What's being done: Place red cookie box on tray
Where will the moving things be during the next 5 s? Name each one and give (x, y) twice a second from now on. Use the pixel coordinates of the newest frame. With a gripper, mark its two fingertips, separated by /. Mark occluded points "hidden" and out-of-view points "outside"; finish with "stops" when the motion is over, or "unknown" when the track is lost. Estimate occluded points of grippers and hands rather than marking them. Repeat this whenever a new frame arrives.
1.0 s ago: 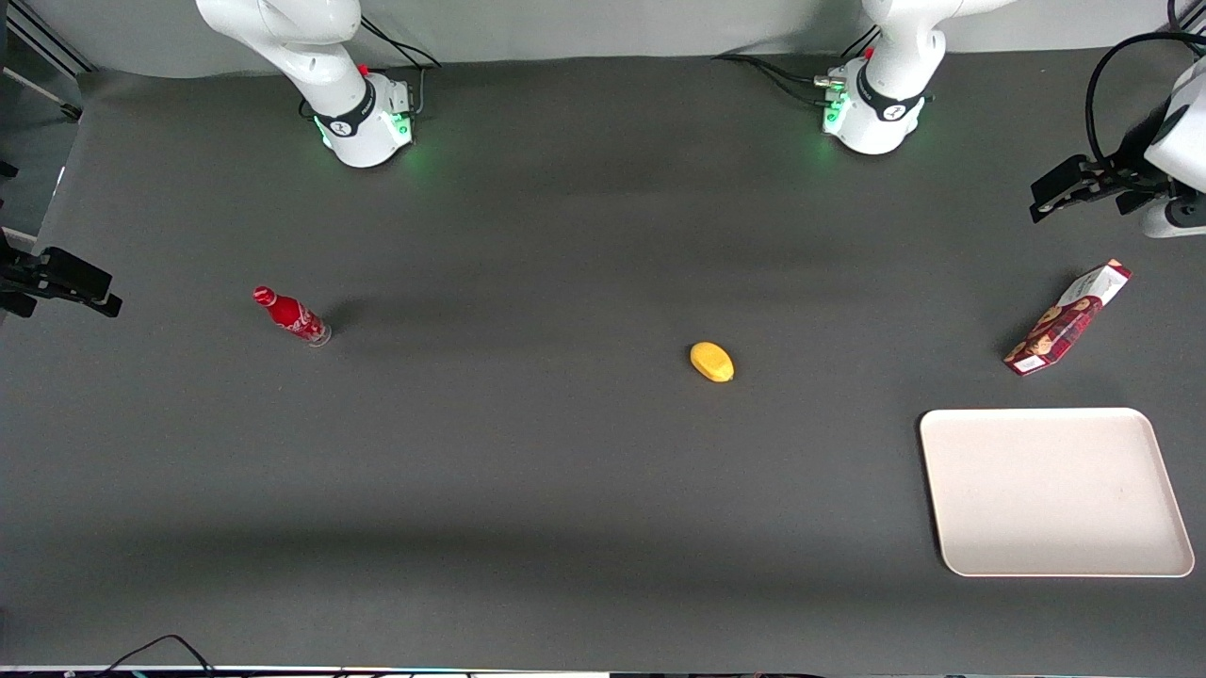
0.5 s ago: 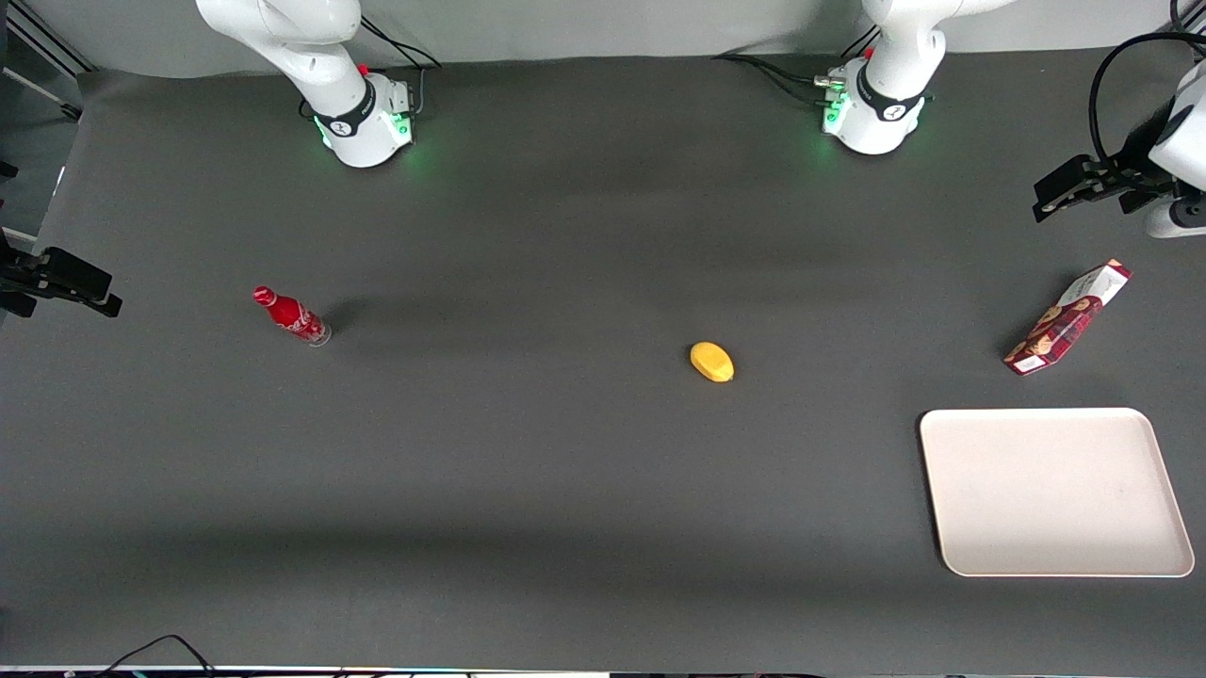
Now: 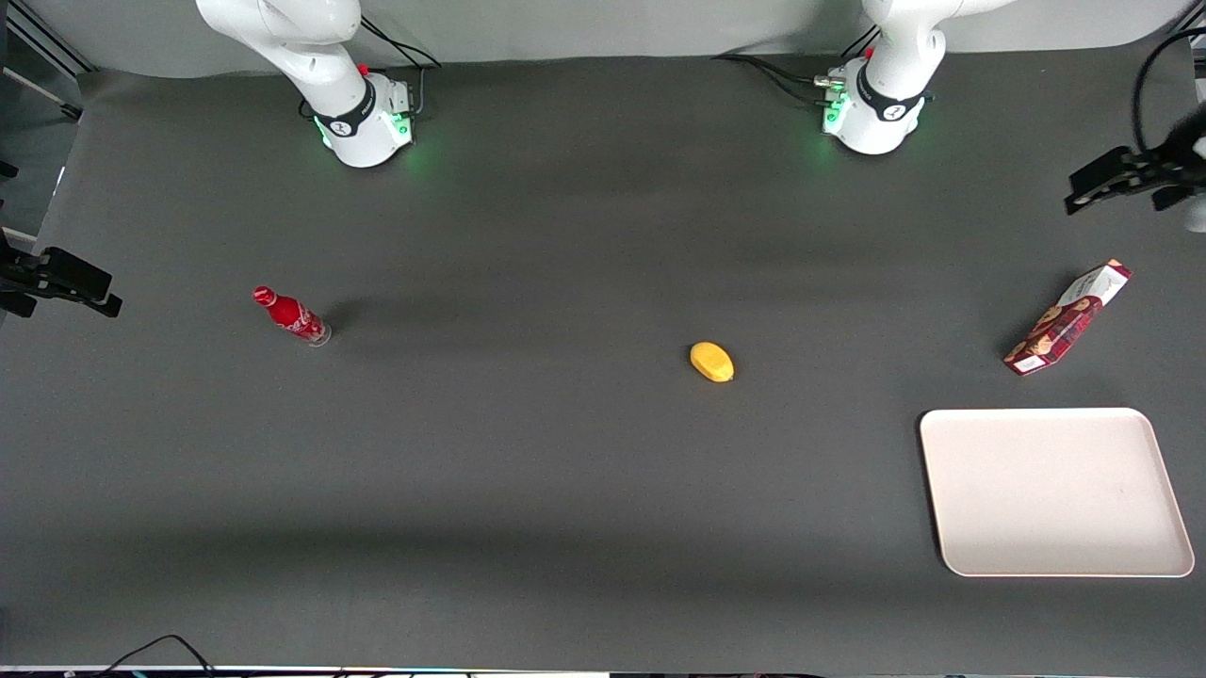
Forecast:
red cookie box: (1067, 318) (1067, 318) (1067, 318) (1067, 318) (1066, 318) (1078, 317) (1147, 320) (1204, 336) (1197, 417) (1179, 479) (1169, 486)
gripper: (1071, 209)/(1152, 205) (1169, 217)/outside (1124, 272)/(1183, 299) (1076, 295)/(1124, 325) (1046, 304)/(1083, 327) (1057, 318)/(1062, 321) (1144, 322)/(1149, 324) outside outside (1174, 482)/(1182, 483) (1159, 485)/(1180, 487)

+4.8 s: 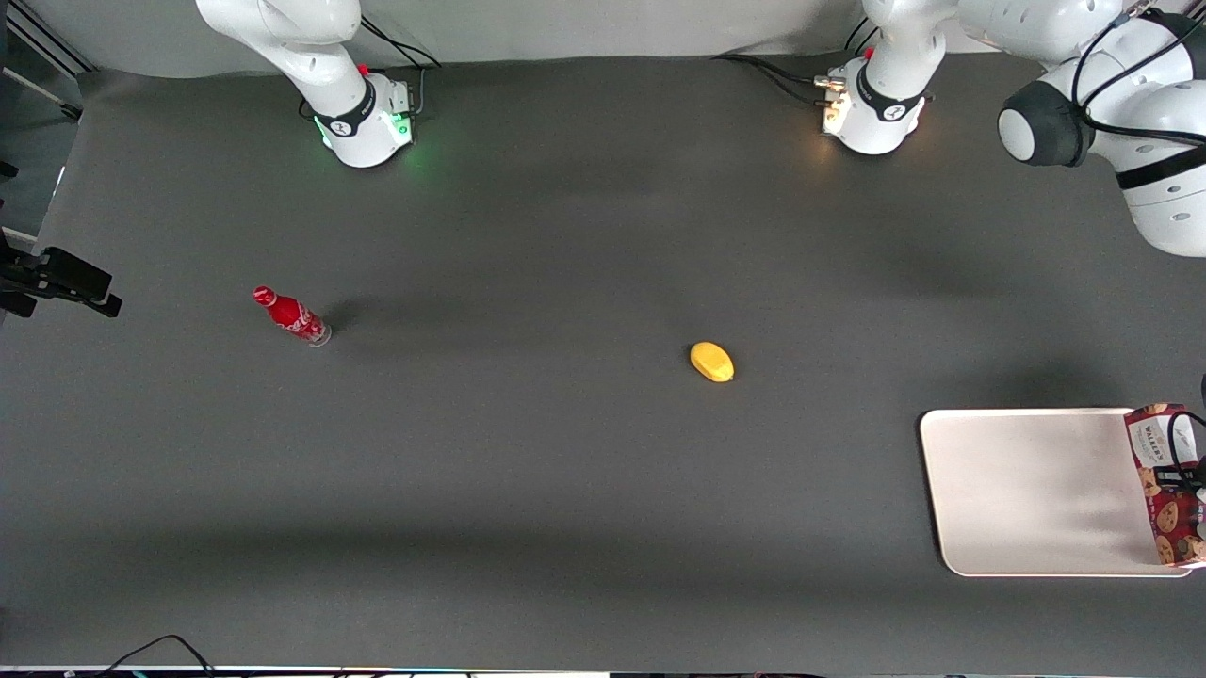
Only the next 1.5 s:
gripper: (1166, 484)/(1173, 485) (1148, 479)/(1204, 484) outside outside

